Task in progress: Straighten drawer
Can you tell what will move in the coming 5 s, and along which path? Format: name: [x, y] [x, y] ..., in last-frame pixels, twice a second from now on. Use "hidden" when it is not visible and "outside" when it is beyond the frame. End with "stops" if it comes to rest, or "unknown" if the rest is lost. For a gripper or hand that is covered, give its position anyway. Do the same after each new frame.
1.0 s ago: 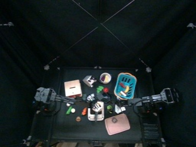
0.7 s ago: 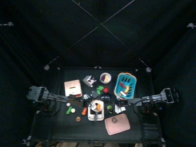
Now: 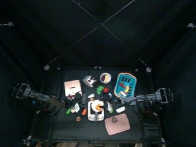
wooden box with red drawers: [73, 89] [73, 89] [73, 89] [73, 89] [73, 89] [73, 89] [73, 89] [73, 89] [74, 89] [76, 89] [77, 90]
gray toy knife block: [89, 81] [89, 81] [89, 81] [89, 81] [90, 81] [90, 81] [90, 81] [91, 80] [91, 80] [92, 80] [93, 79]
robot's left gripper: [84, 106] [75, 105] [73, 102] [73, 99] [71, 97] [65, 92] [60, 91] [63, 93] [66, 92] [68, 93] [70, 94]
robot's right gripper: [102, 103] [92, 95] [82, 92] [79, 89] [80, 89] [82, 88] [84, 87] [82, 87] [82, 88] [83, 89] [84, 91]

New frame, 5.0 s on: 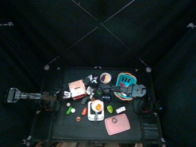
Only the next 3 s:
robot's right gripper: [84, 91] [85, 94] [86, 94] [86, 94] [85, 94] [86, 95] [86, 91]

